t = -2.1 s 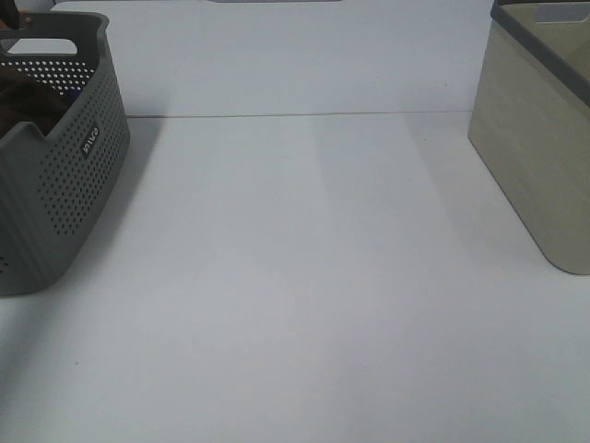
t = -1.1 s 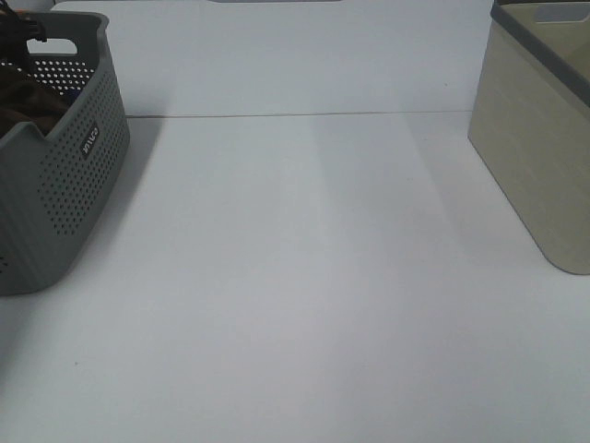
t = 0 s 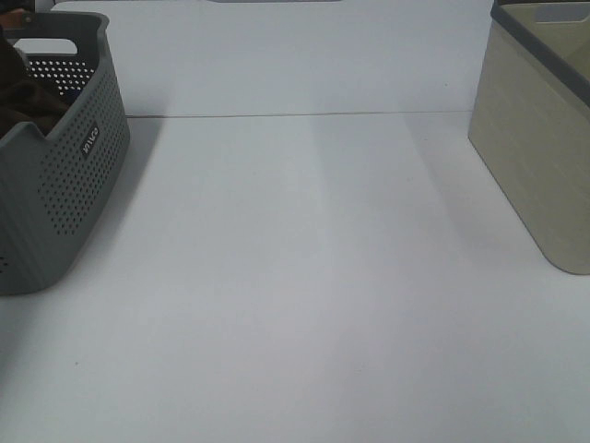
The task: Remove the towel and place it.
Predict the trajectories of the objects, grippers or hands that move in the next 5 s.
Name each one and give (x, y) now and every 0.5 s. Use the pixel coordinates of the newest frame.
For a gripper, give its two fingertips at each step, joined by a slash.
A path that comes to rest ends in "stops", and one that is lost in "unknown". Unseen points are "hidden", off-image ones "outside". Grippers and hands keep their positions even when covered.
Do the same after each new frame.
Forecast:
brown towel: (22, 93) (30, 68) (45, 57) (105, 54) (183, 69) (238, 84) (263, 86) (267, 83) (266, 80) (264, 72) (264, 70)
right gripper: outside outside outside outside outside (434, 172)/(435, 158) (392, 156)/(403, 140) (357, 174)/(384, 152) (351, 149)/(379, 128) (353, 138)/(383, 115) (353, 138)/(383, 115)

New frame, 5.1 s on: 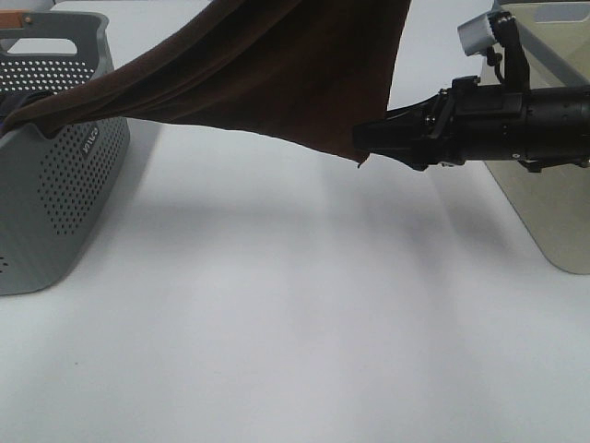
brown towel: (264, 70) (266, 72) (272, 75) (280, 81) (275, 76) (267, 69) (314, 104) (336, 120) (333, 103) (342, 53) (325, 74)
right gripper: (353, 138)/(383, 115) (331, 139)/(361, 120) (333, 143)/(351, 132) (382, 122)/(388, 113) (429, 102)/(427, 92) outside outside outside outside outside outside

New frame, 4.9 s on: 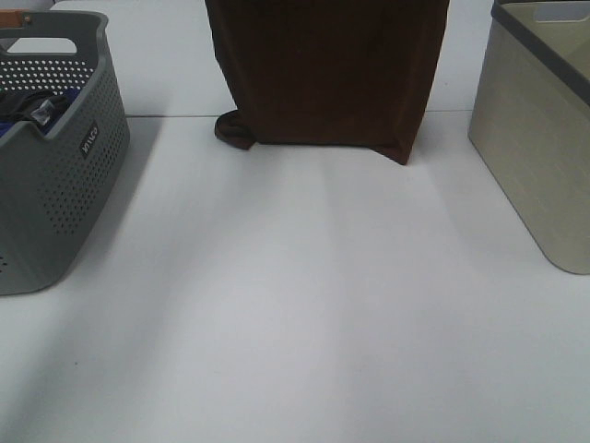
brown towel: (325, 72) (324, 85) (329, 94) (333, 171) (332, 250) (329, 305) (332, 311) stops
left gripper: outside outside outside outside (139, 313)/(128, 312) (139, 438)/(125, 438) (160, 441)/(106, 441) (177, 441)/(82, 441) (188, 333)/(92, 320) (194, 219)/(107, 206) (191, 139)/(119, 138)
right gripper: outside (469, 22)/(473, 24) (472, 50)/(478, 53) (516, 178)/(523, 181) (542, 255)/(550, 258) outside outside (544, 406)/(565, 435) (523, 327)/(572, 343) (480, 215)/(533, 221) (427, 107)/(460, 110)

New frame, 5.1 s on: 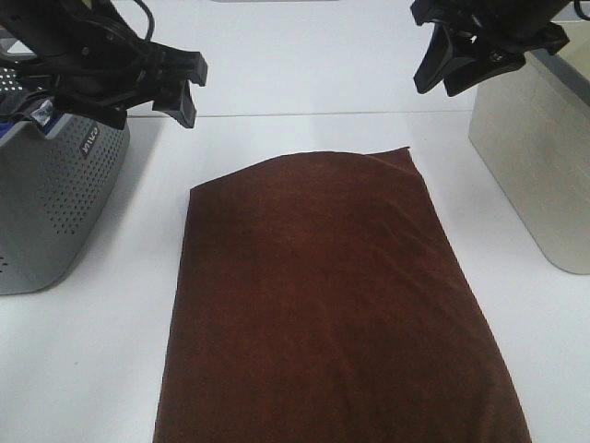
left gripper: (191, 128)/(121, 129) (226, 144)/(165, 143) (228, 148)/(168, 147) (228, 151)/(168, 150) (228, 152)/(168, 151) (235, 161)/(177, 161) (249, 180)/(195, 182) (254, 190)/(204, 193) (251, 194)/(205, 196) (247, 191)/(210, 193) (230, 192)/(221, 193)
right gripper: (419, 92)/(450, 95) (413, 115)/(440, 112) (405, 141)/(431, 137) (397, 165)/(421, 162) (401, 164)/(412, 163) (421, 169)/(427, 169) (429, 166)/(435, 166) stops

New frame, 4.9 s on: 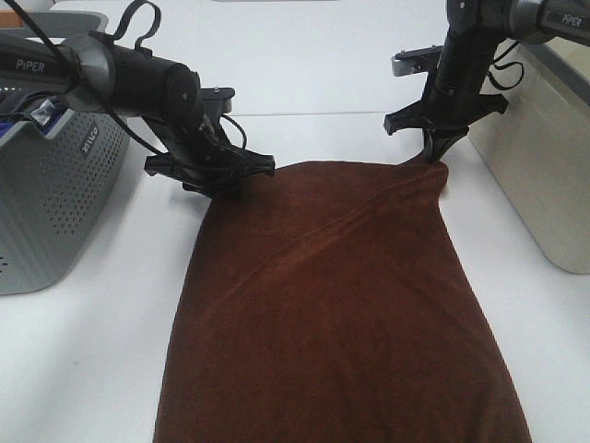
brown towel: (336, 314) (337, 312) (339, 314) (338, 314) (337, 313) (337, 313) (326, 308) (314, 303) (293, 288) (286, 265) (287, 265)
left gripper: (229, 197)/(219, 197) (236, 165)/(228, 166) (261, 174)/(253, 175) (256, 192)/(236, 192) (246, 176)/(204, 175) (249, 187)/(209, 190) (241, 163)/(215, 166) (232, 137)/(222, 138) (222, 104)/(215, 105) (220, 99)/(213, 99) (231, 109)/(218, 109)
right gripper: (429, 162)/(434, 162) (428, 162)/(433, 162) (428, 162)/(433, 162) (428, 163)/(433, 163) (427, 163)/(432, 163) (424, 164)/(430, 164) (422, 153)/(428, 153) (420, 140)/(425, 140) (410, 105)/(416, 105) (401, 59)/(406, 60) (392, 68)/(403, 68)

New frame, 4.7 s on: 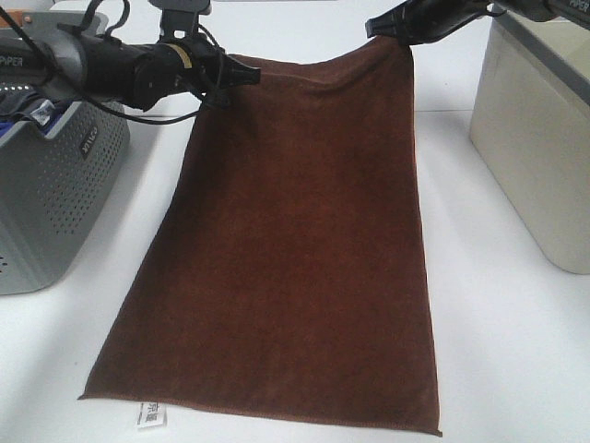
brown towel: (288, 256) (287, 269) stops
left gripper: (221, 104)/(214, 104) (237, 112)/(220, 111) (245, 66)/(224, 65) outside outside outside outside outside outside outside outside
right gripper: (398, 42)/(404, 44) (388, 80)/(402, 80) (380, 60)/(418, 61) (379, 22)/(432, 23) (397, 7)/(455, 6) outside outside outside outside outside outside

